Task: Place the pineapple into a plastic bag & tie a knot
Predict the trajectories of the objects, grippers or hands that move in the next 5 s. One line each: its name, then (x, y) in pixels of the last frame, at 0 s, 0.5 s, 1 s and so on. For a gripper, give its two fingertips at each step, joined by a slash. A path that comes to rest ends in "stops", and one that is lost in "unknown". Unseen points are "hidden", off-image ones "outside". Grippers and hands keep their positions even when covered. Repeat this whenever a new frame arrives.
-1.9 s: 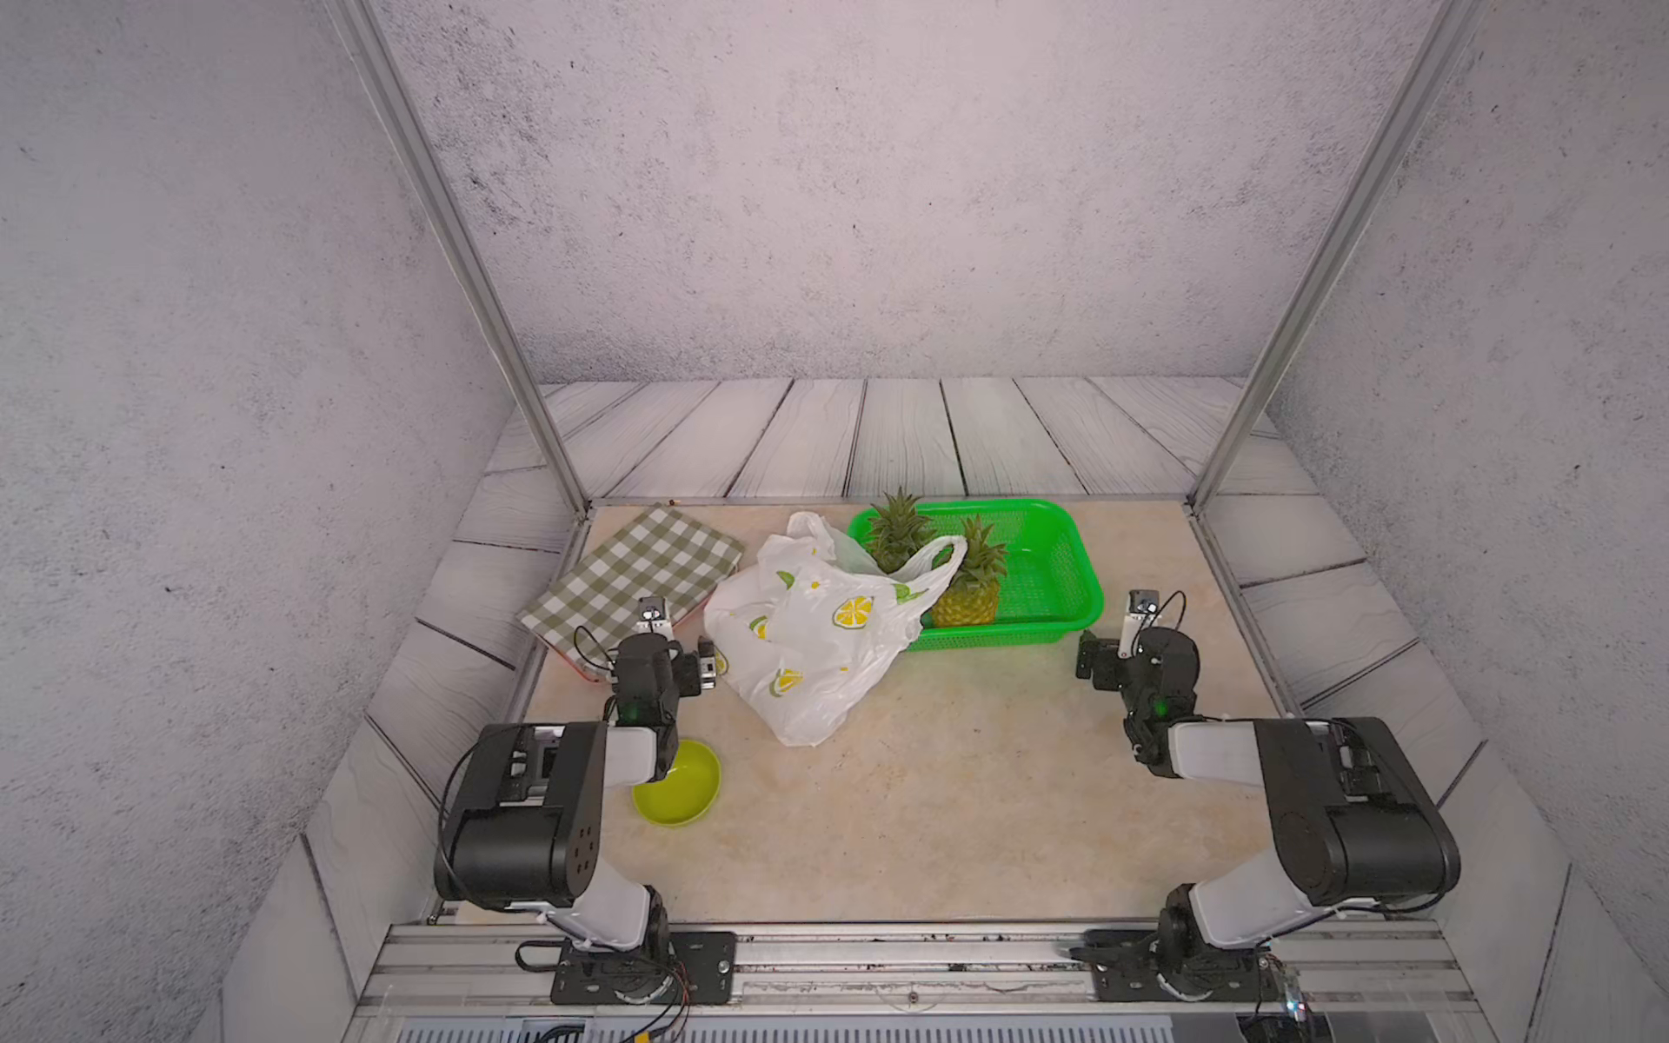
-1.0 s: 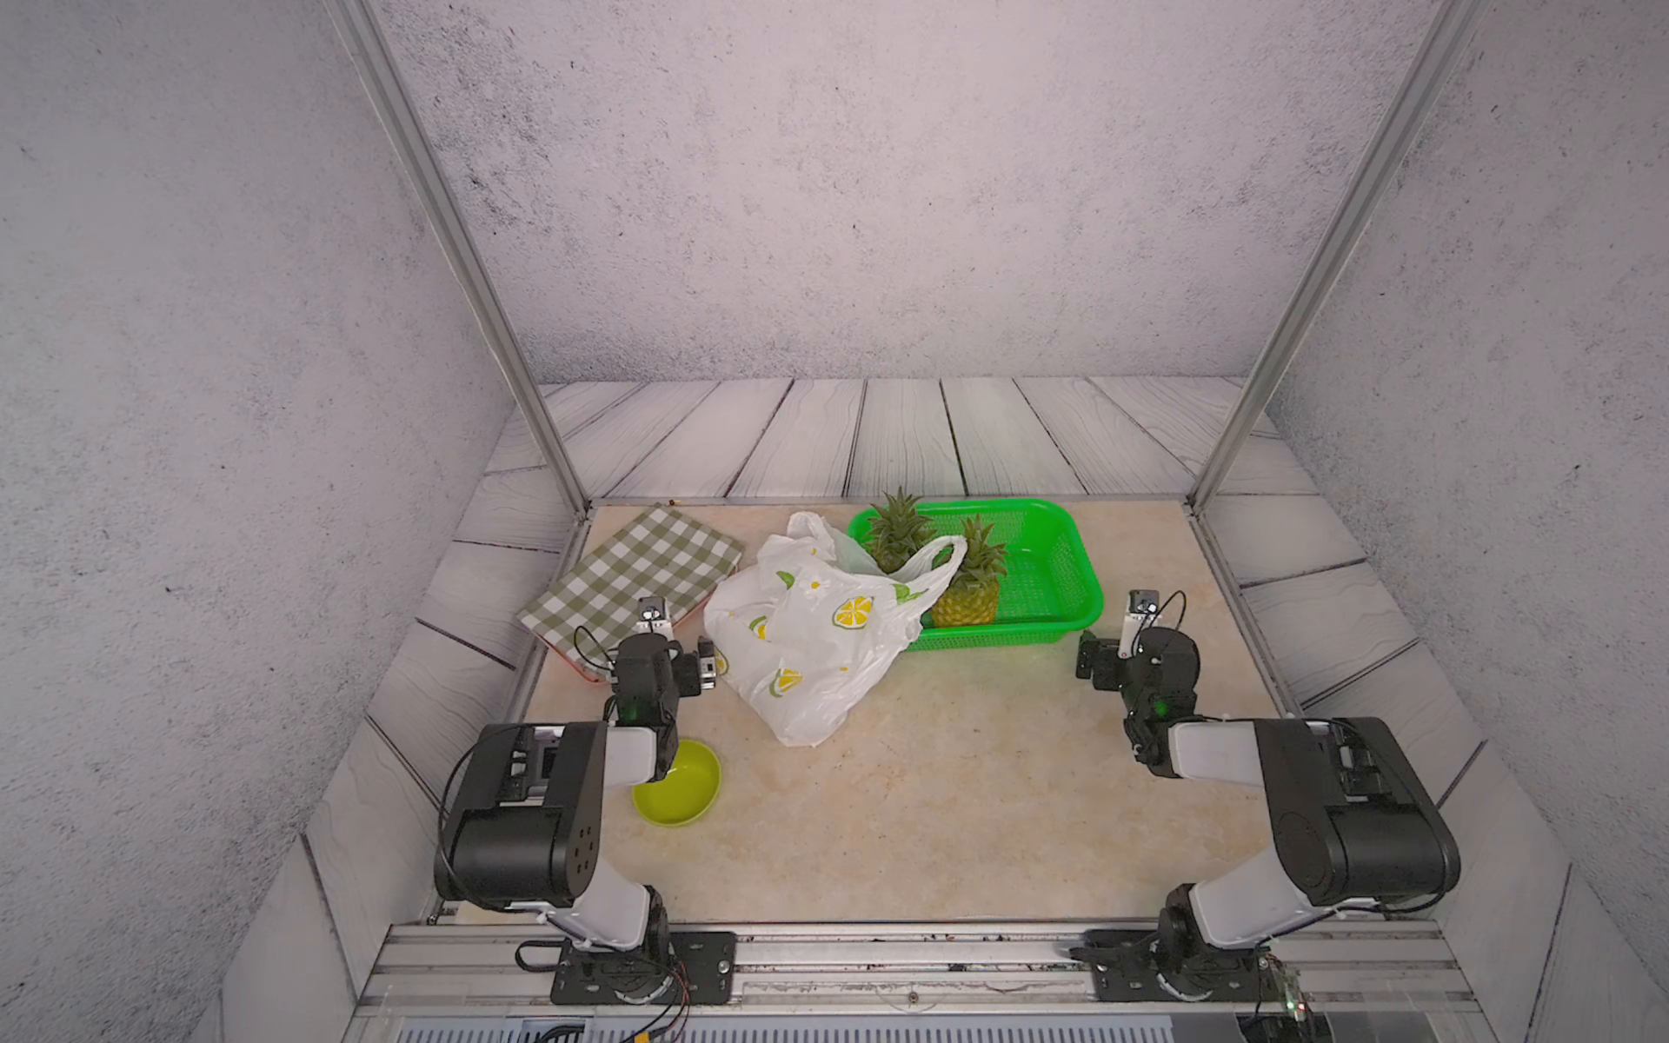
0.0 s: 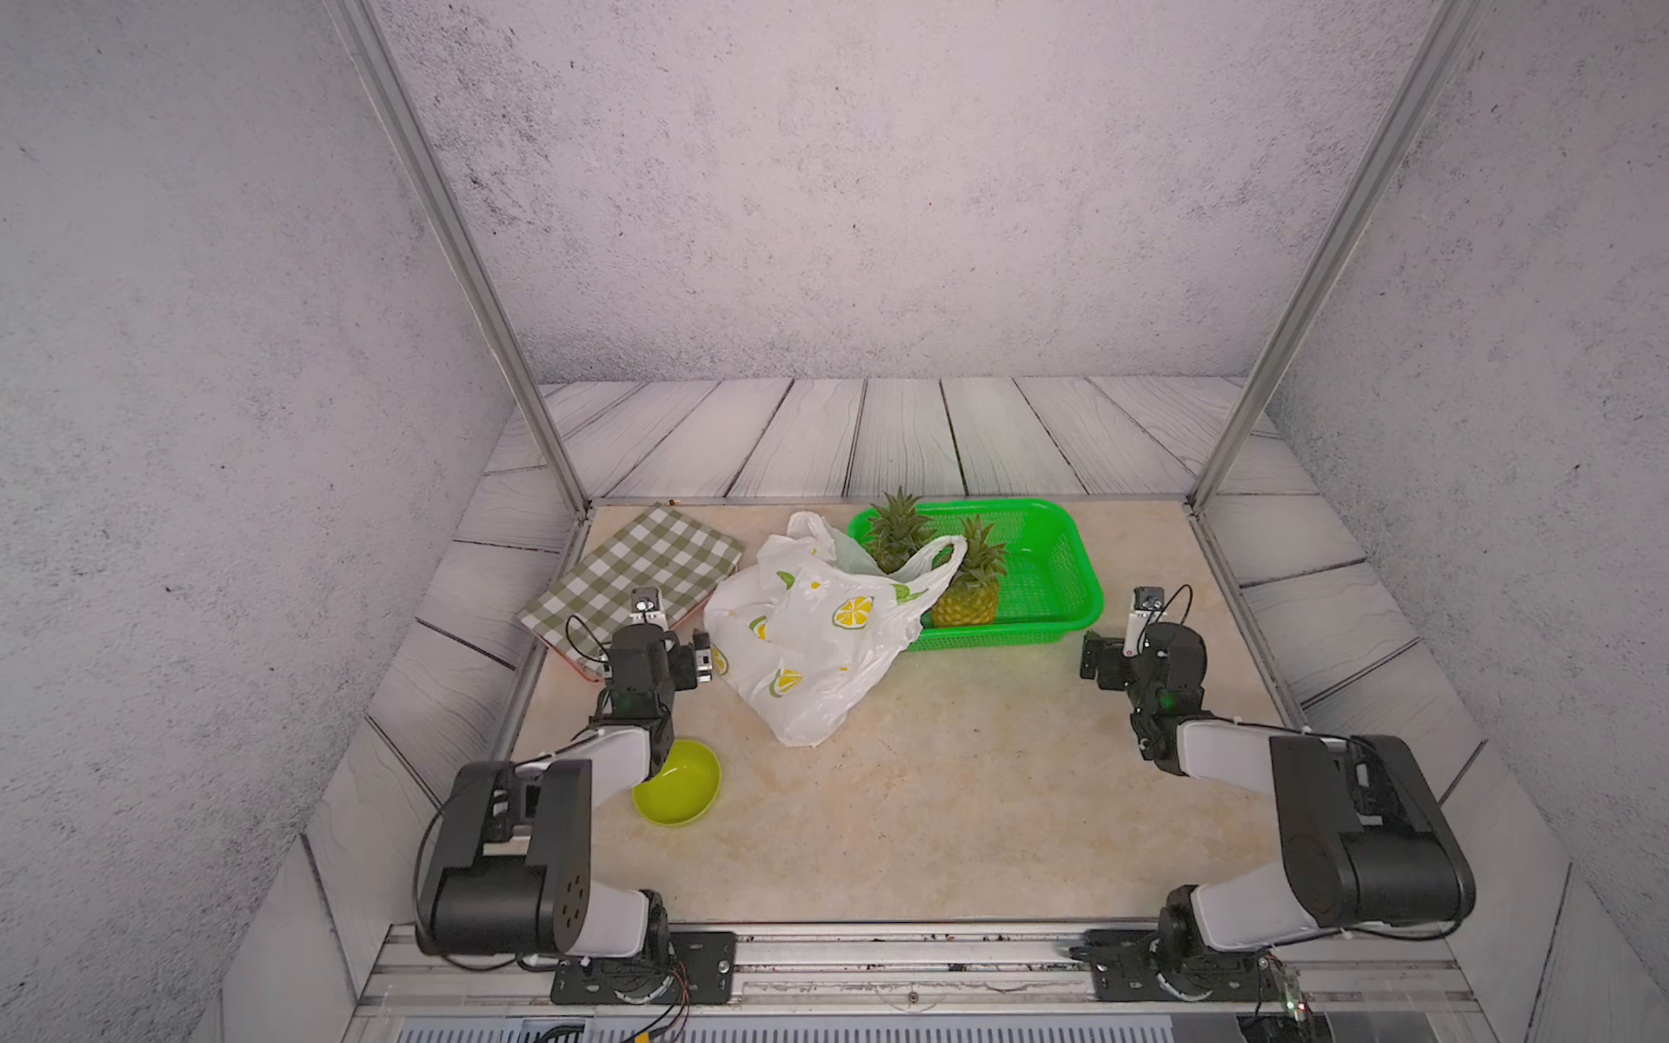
white plastic bag with lemon print: (819, 626) (819, 626) (819, 626) (819, 626) (816, 634) (801, 662) (793, 687) (794, 699) (800, 702) (812, 699) (819, 698)
robot's left gripper: (628, 641)/(695, 634) (649, 614)/(692, 591) (722, 609)/(760, 585) (738, 617)/(774, 593) (746, 630)/(781, 604) (757, 648)/(790, 618) (750, 656)/(798, 631) (782, 650)/(837, 632) (844, 663)/(846, 662) (833, 624)/(835, 624) (839, 629)/(840, 629)
robot's right gripper: (1091, 635)/(1157, 640) (1116, 588)/(1167, 610) (979, 583)/(1013, 603) (938, 564)/(968, 591) (916, 566)/(925, 574) (904, 659)/(905, 660) (900, 692)/(902, 692) (894, 690)/(895, 690) (914, 685)/(915, 684) (940, 712)/(974, 697) (1001, 681)/(1054, 670)

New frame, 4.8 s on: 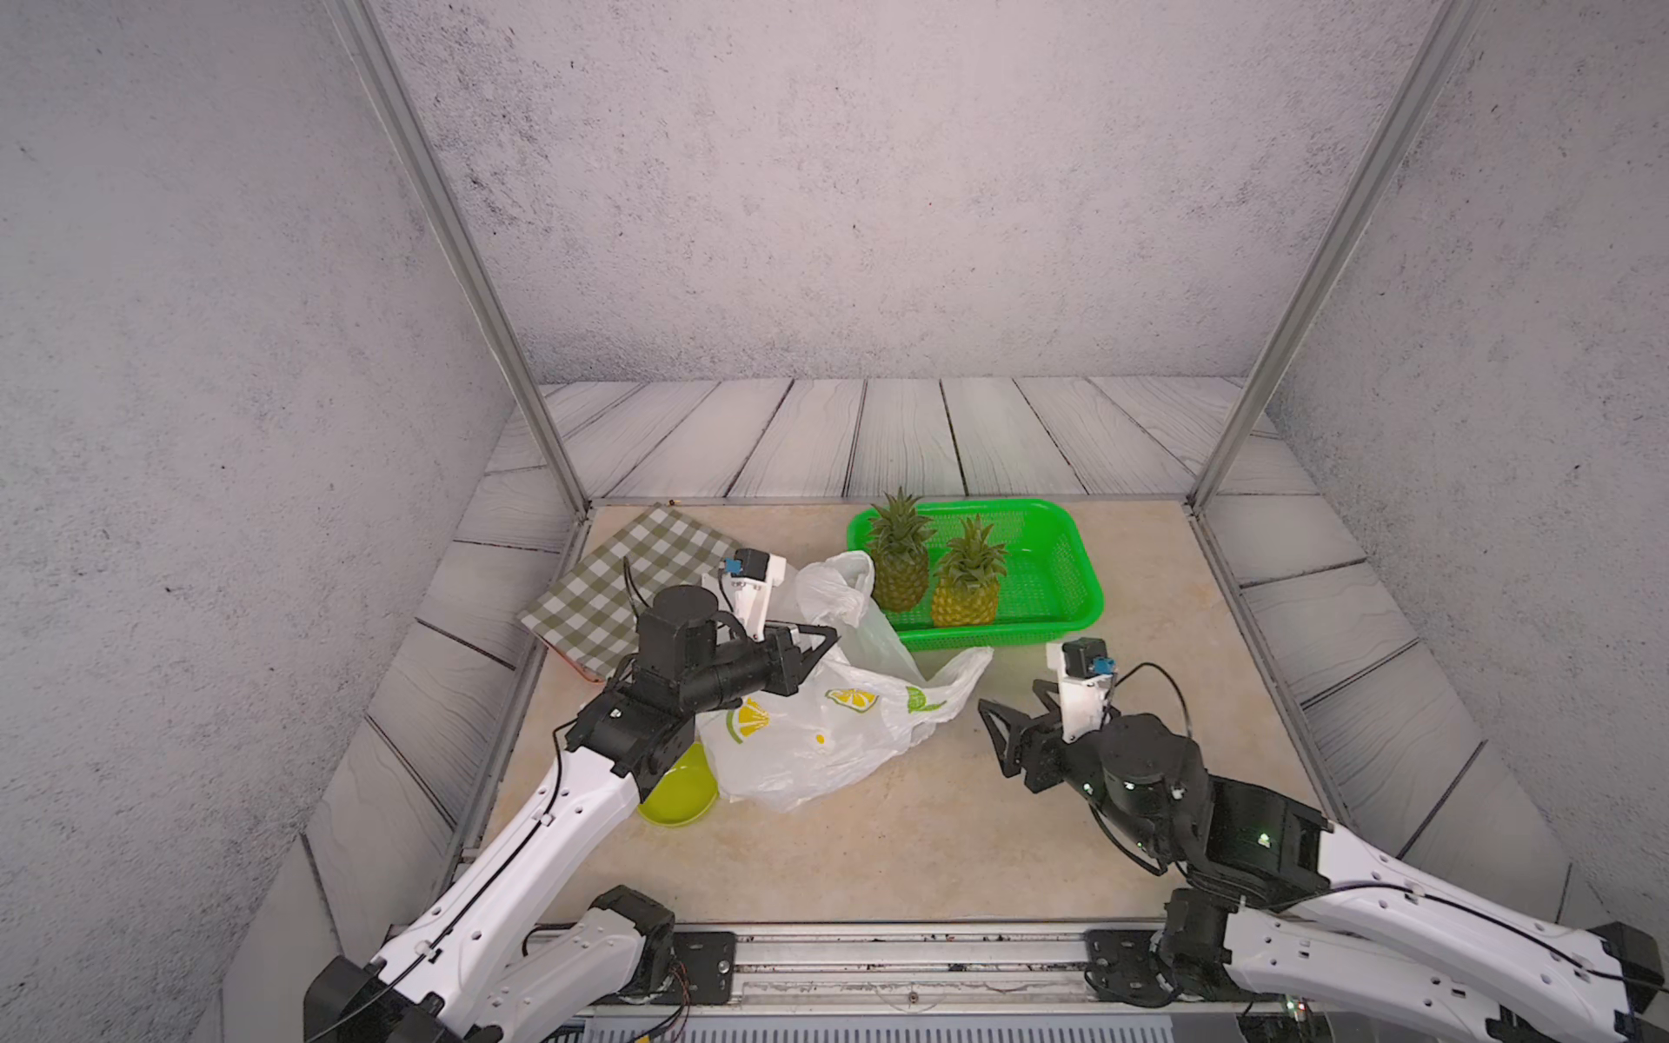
white plastic bag with lemon print: (819, 696) (819, 701) (819, 707) (830, 699) (854, 686) (863, 671) (878, 666) (897, 665) (913, 672) stops
robot's left gripper: (834, 634)/(835, 634) (844, 629)/(845, 630) (848, 646)/(849, 646) (853, 650)/(854, 651) (854, 634)/(855, 635) (863, 604)/(864, 604) (879, 595)/(880, 596) (881, 597)/(883, 598) (821, 639)/(862, 645) (817, 685)/(853, 686) (804, 725)/(806, 725)
robot's right gripper: (982, 701)/(1034, 685) (1019, 632)/(1073, 631) (929, 660)/(969, 665) (890, 667)/(921, 676) (961, 622)/(993, 630) (1029, 617)/(1051, 636) (999, 631)/(1014, 640) (965, 639)/(972, 642) (1003, 626)/(1005, 626) (990, 638)/(992, 638) (958, 661)/(959, 661)

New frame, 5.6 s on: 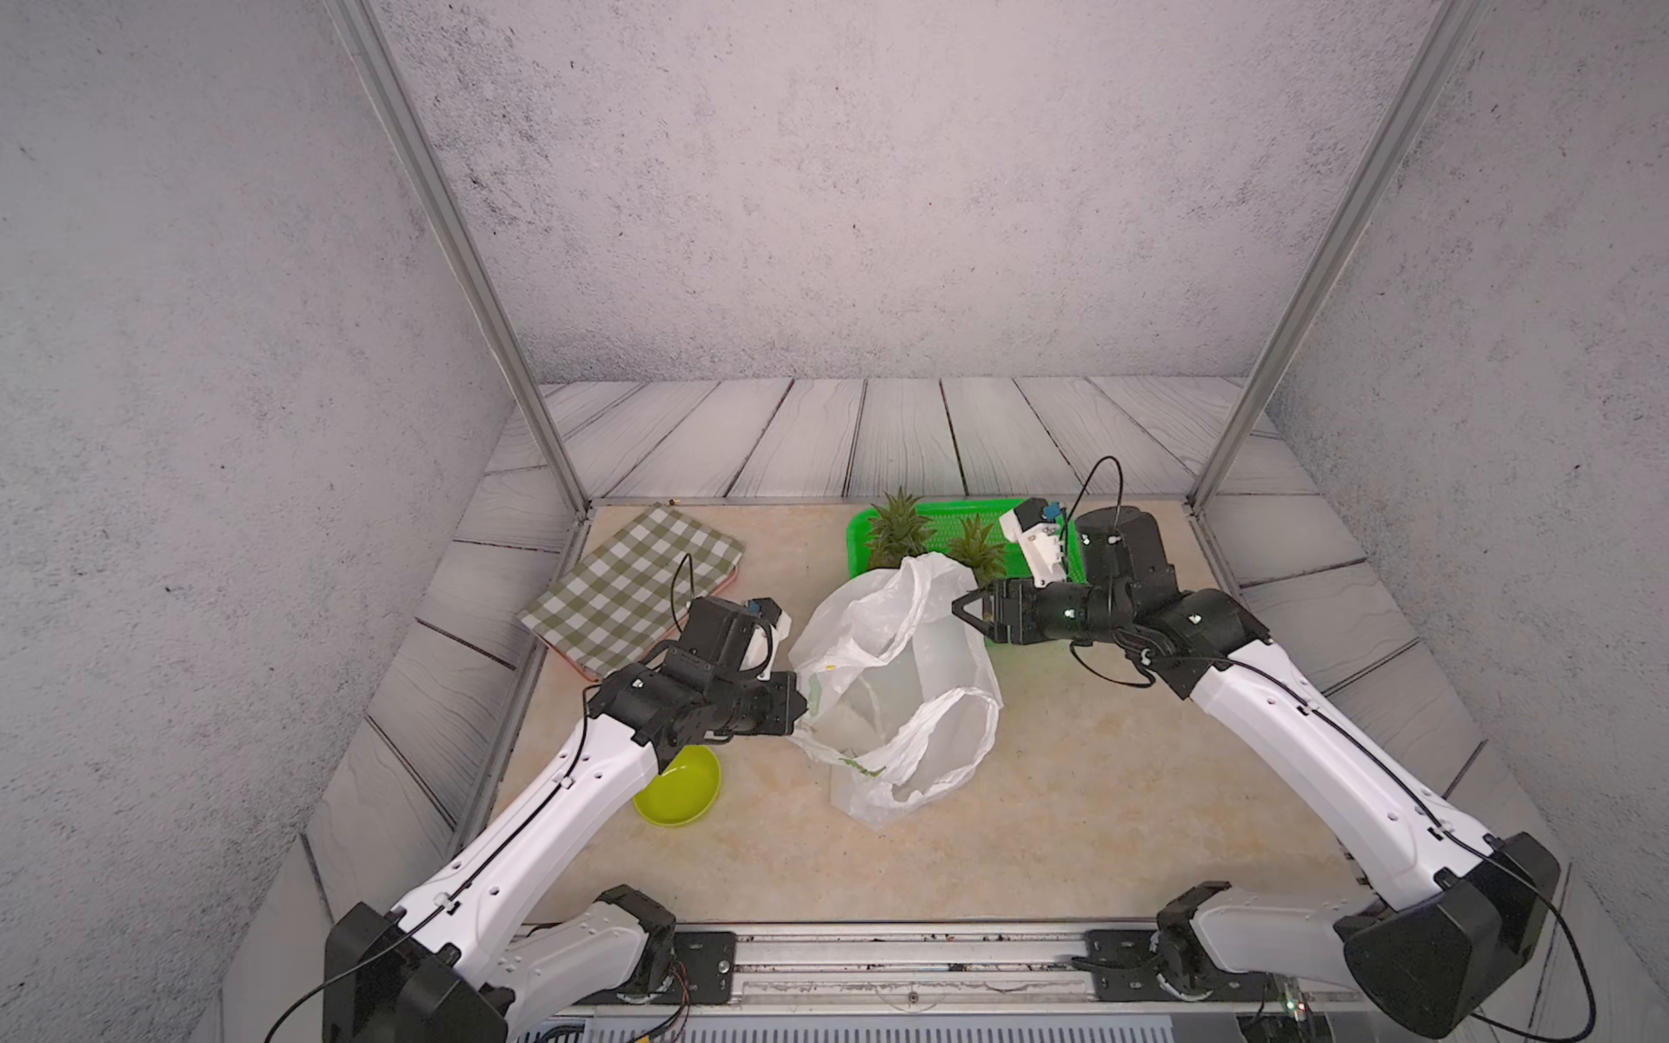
white plastic bag with lemon print: (900, 686) (900, 686) (900, 688) (900, 690) (900, 691) (900, 691) (901, 693) (902, 698) (900, 704) (894, 711) (888, 718)
yellow pineapple: (970, 576) (970, 576) (970, 576) (972, 578) (973, 593) (973, 610) (964, 652) (930, 700) (893, 706) (884, 718) (875, 730)
robot's right gripper: (955, 608)/(984, 605) (974, 558)/(1039, 559) (943, 520)/(1004, 520) (963, 537)/(976, 537) (994, 496)/(1001, 496) (1019, 471)/(1026, 470) (998, 590)/(1003, 588) (943, 619)/(948, 616) (908, 668)/(913, 664) (898, 683)/(904, 679) (873, 687)/(879, 683)

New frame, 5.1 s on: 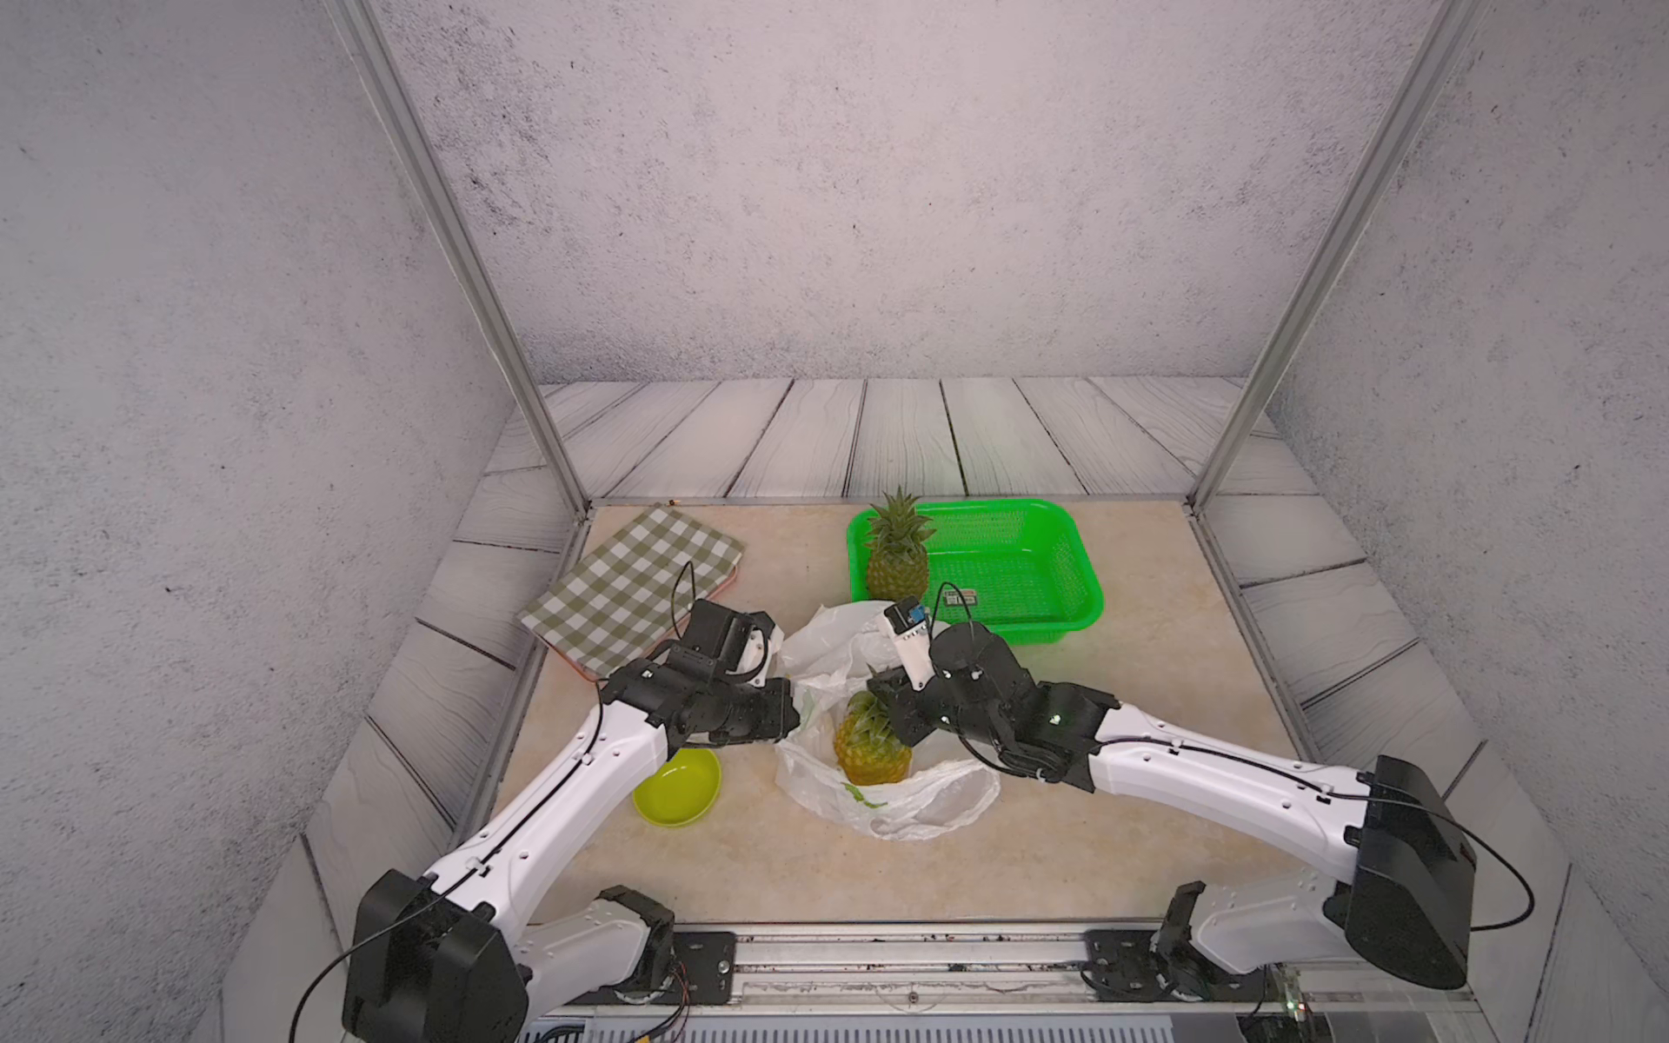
greenish-brown pineapple: (897, 553) (897, 553) (897, 553) (897, 553) (897, 553) (905, 556) (917, 522) (967, 626) (986, 712) (978, 732) (944, 681)
robot's left gripper: (796, 721)/(798, 721) (771, 713)/(802, 712) (750, 693)/(793, 701) (768, 679)/(811, 693) (799, 670)/(836, 686) (826, 659)/(828, 659) (824, 628)/(826, 628) (825, 632)/(827, 632) (828, 631)/(830, 631) stops
robot's right gripper: (869, 686)/(875, 683) (856, 660)/(900, 631) (889, 565)/(950, 540) (881, 526)/(943, 509) (871, 513)/(930, 499) (890, 511)/(897, 509) (916, 474)/(925, 472) (983, 550)/(992, 545) (1004, 664)/(1010, 657) (979, 685)/(986, 679) (950, 625)/(958, 620)

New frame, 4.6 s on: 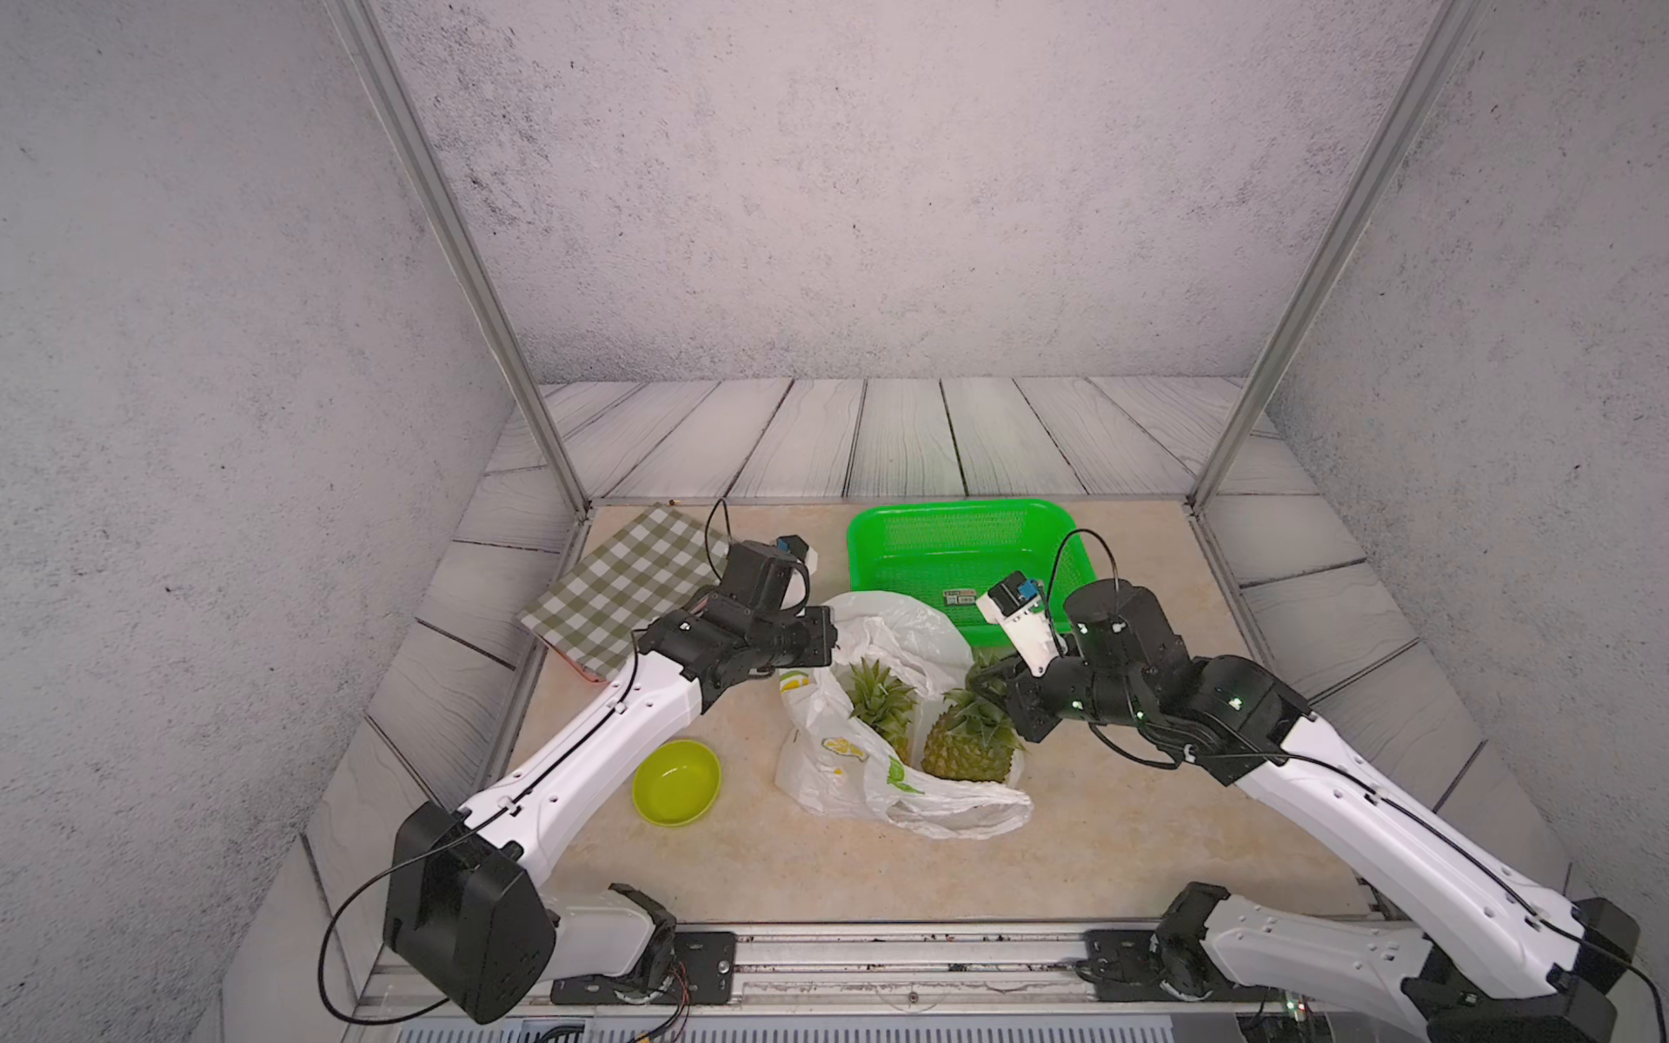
white plastic bag with lemon print: (894, 720) (897, 712) (894, 704) (874, 694) (857, 711) (860, 728) (862, 742) (842, 742) (855, 774) stops
yellow pineapple: (874, 727) (866, 722) (866, 722) (853, 733) (853, 745) (853, 764) (854, 775) (847, 781) (861, 795) stops
greenish-brown pineapple: (975, 733) (936, 668) (910, 628) (874, 623) (866, 645) (860, 667) (854, 687) (828, 699) (816, 738) stops
robot's left gripper: (835, 635)/(836, 635) (837, 639)/(839, 639) (835, 646)/(836, 646) (805, 646)/(813, 646) (782, 658)/(825, 661) (803, 667)/(805, 667) (798, 659)/(800, 659) (786, 647)/(787, 647) (776, 646)/(777, 646) (756, 656)/(786, 652) (758, 675)/(793, 675)
robot's right gripper: (972, 682)/(979, 676) (944, 615)/(952, 611) (924, 578)/(932, 574) (889, 573)/(897, 570) (876, 598)/(883, 596) (873, 618)/(880, 615) (863, 623)/(871, 620) (818, 644)/(825, 640) (808, 695)/(816, 689) (822, 677)/(861, 644) (939, 663)/(987, 638)

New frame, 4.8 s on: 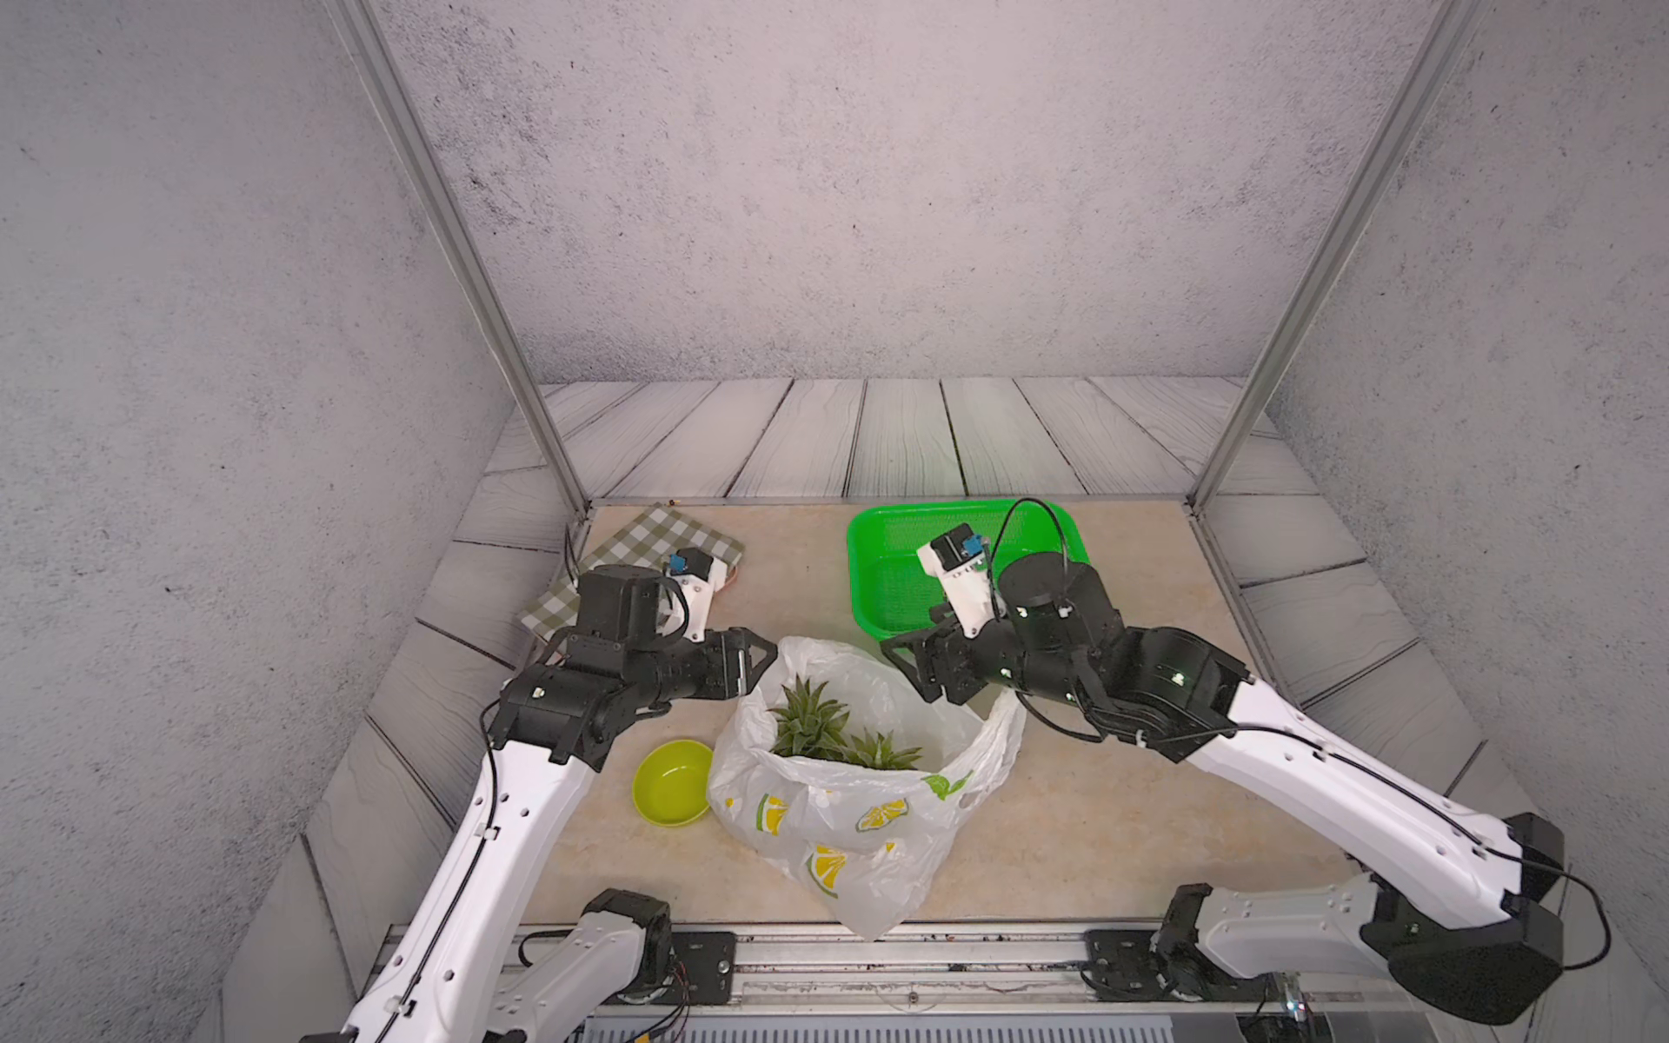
white plastic bag with lemon print: (861, 777) (861, 777) (860, 777) (856, 774) (862, 760) (884, 736) (904, 711) (915, 700) (890, 735) (874, 733) (876, 722)
yellow pineapple: (863, 795) (863, 795) (863, 795) (863, 795) (869, 788) (891, 763) (920, 729) (941, 715) (929, 763) (921, 739) (921, 733)
greenish-brown pineapple: (806, 746) (806, 746) (806, 746) (807, 746) (811, 746) (829, 743) (854, 736) (871, 742) (855, 782) (832, 758) (834, 756)
robot's left gripper: (742, 652)/(777, 652) (771, 681)/(806, 680) (794, 676)/(824, 672) (812, 660)/(814, 659) (802, 615)/(803, 615) (824, 593)/(825, 592) (828, 579)/(828, 578) stops
robot's right gripper: (883, 646)/(930, 616) (1002, 714)/(1051, 700) (975, 731)/(1029, 724) (932, 700)/(966, 698) (985, 647)/(991, 645) (1010, 621)/(1012, 620) (1022, 620)/(1025, 618) (1042, 588)/(1044, 587) (1000, 641)/(1003, 639) (988, 604)/(1041, 574) (934, 631)/(960, 603)

